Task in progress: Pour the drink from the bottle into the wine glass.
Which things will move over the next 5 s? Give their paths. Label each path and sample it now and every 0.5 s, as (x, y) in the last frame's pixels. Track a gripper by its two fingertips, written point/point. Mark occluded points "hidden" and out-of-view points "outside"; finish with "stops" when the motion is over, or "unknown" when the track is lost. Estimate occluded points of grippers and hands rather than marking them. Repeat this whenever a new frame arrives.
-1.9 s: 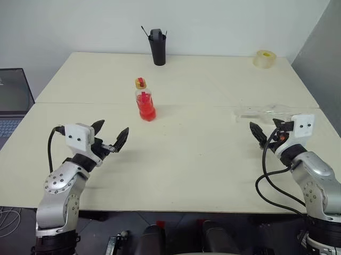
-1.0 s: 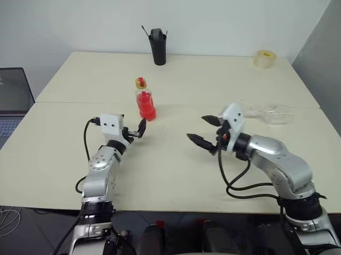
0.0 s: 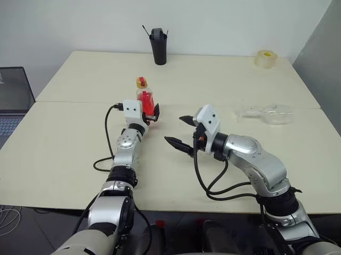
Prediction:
plastic bottle of red drink: (145, 101) (147, 100) (158, 117) (170, 133) (184, 140) (186, 143) (185, 141) (185, 139) (186, 140) (189, 141) (192, 142)
yellow bottle cap with red tape: (141, 83) (142, 82) (156, 98) (170, 114) (187, 123) (188, 127) (186, 124) (185, 121) (187, 121) (188, 123) (192, 124)
left gripper: (137, 102)/(158, 104) (140, 93)/(161, 94) (158, 109)/(173, 114) (176, 126)/(185, 135) (190, 135)/(197, 145) (194, 136)/(201, 146) (194, 133)/(201, 143) (193, 131)/(202, 141) (195, 132)/(203, 142) (199, 135)/(205, 145) (201, 135)/(208, 146)
right gripper: (164, 137)/(179, 117) (166, 135)/(181, 117) (173, 133)/(188, 113) (181, 131)/(196, 110) (176, 132)/(190, 112) (184, 123)/(189, 117) (184, 124)/(190, 116) (181, 126)/(190, 114) (185, 129)/(192, 116) (193, 131)/(199, 114) (201, 132)/(211, 109)

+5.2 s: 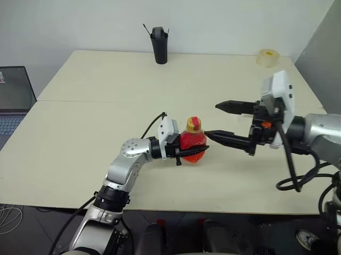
plastic bottle of red drink: (193, 142) (194, 139) (195, 136) (195, 135) (194, 138) (195, 142) (201, 140) (200, 139) (198, 137) (197, 136) (195, 135)
yellow bottle cap with red tape: (194, 124) (196, 121) (198, 118) (197, 117) (195, 120) (197, 124) (202, 122) (202, 120) (200, 117) (199, 117) (197, 117)
left gripper: (202, 135)/(209, 146) (202, 132)/(208, 142) (201, 129)/(208, 139) (202, 129)/(209, 138) (201, 131)/(208, 141) (204, 135)/(210, 145) (209, 134)/(216, 144) (208, 133)/(215, 143) (205, 129)/(212, 139) (204, 129)/(211, 139) (202, 128)/(209, 138)
right gripper: (204, 132)/(215, 106) (192, 126)/(210, 108) (186, 120)/(209, 110) (189, 118)/(199, 112) (189, 123)/(194, 114) (186, 134)/(186, 118) (187, 135)/(189, 110) (193, 122)/(200, 100) (186, 116)/(202, 99) (184, 116)/(199, 100) (190, 118)/(205, 102)

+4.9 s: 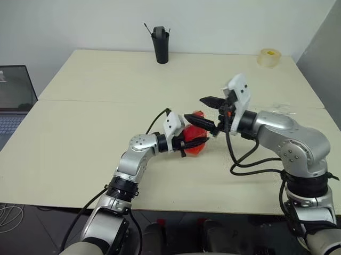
yellow bottle cap with red tape: (198, 117) (194, 116) (194, 116) (194, 116) (194, 116) (196, 115) (197, 115) (197, 114) (197, 114) (198, 109) (237, 128)
right gripper: (184, 115)/(199, 100) (204, 126)/(218, 106) (183, 124)/(197, 104) (194, 125)/(207, 105) (205, 125)/(218, 107) (185, 121)/(199, 100) (181, 115)/(196, 99) (185, 115)/(200, 99) (186, 116)/(192, 107) (188, 110)/(193, 103) (228, 128)/(236, 122)

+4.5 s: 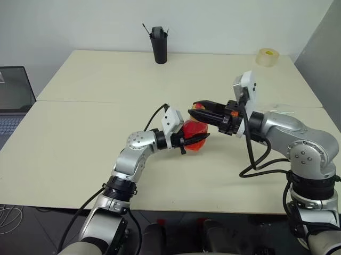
plastic bottle of red drink: (196, 131) (195, 133) (194, 135) (194, 135) (194, 134) (192, 135) (192, 135) (174, 124) (151, 110) (112, 105) (105, 108)
yellow bottle cap with red tape: (198, 109) (237, 128) (276, 147) (294, 157) (294, 159) (291, 158) (291, 158) hidden hidden hidden (291, 158)
left gripper: (203, 124)/(210, 134) (202, 126)/(209, 136) (202, 128)/(209, 138) (201, 128)/(208, 138) (201, 128)/(208, 138) (200, 129)/(207, 138) (200, 129)/(207, 138) (176, 118)/(186, 125) (146, 104)/(161, 108) (104, 101)/(119, 101) (97, 102)/(113, 101)
right gripper: (188, 110)/(193, 103) (228, 128)/(236, 122) (268, 145)/(278, 142) (286, 153)/(302, 153) (281, 148)/(309, 151) (268, 152)/(297, 151) (272, 152)/(302, 151) (243, 143)/(268, 136) (207, 133)/(226, 119) (170, 130)/(185, 112) (166, 133)/(180, 115)

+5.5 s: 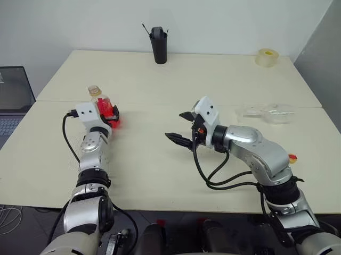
clear wine glass: (266, 114) (266, 114) (266, 114) (266, 114) (266, 114) (264, 113) (262, 113) (261, 108) (261, 103) (244, 99) (196, 108)
left gripper: (93, 105)/(116, 105) (92, 113)/(115, 113) (116, 125)/(136, 131) (140, 137)/(157, 149) (168, 127)/(182, 147) (176, 124)/(189, 144) (178, 122)/(191, 142) (176, 121)/(189, 141) (175, 120)/(188, 140) (169, 121)/(182, 141) (155, 125)/(170, 143)
right gripper: (165, 133)/(179, 115) (166, 133)/(180, 115) (184, 129)/(199, 118) (202, 126)/(218, 121) (243, 96)/(261, 102) (255, 95)/(268, 104) (247, 102)/(256, 112) (245, 103)/(254, 106) (244, 104)/(253, 100) (227, 105)/(234, 99) (188, 118)/(195, 114)

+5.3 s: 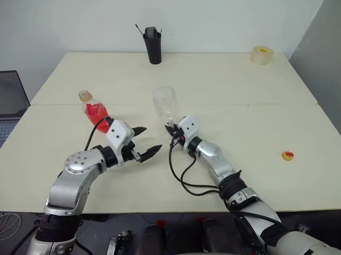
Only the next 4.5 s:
plastic bottle of red drink: (99, 112) (99, 112) (99, 112) (99, 112) (99, 112) (100, 111) (101, 110) (104, 108) (108, 106) (124, 93)
clear wine glass: (167, 113) (166, 116) (168, 118) (167, 119) (169, 119) stops
left gripper: (147, 128)/(162, 145) (144, 131)/(159, 147) (142, 133)/(157, 150) (133, 133)/(150, 148) (95, 138)/(117, 145) (93, 125)/(115, 129) (91, 112)/(113, 113) (98, 105)/(121, 107) (103, 104)/(119, 105) (121, 90)/(136, 93)
right gripper: (165, 125)/(172, 123) (160, 132)/(173, 124) (158, 135)/(176, 123) (167, 151)/(177, 132) (208, 131)/(218, 106) (190, 116)/(201, 89) (171, 100)/(183, 72) (175, 107)/(187, 80) (179, 108)/(191, 82) (205, 122)/(222, 99)

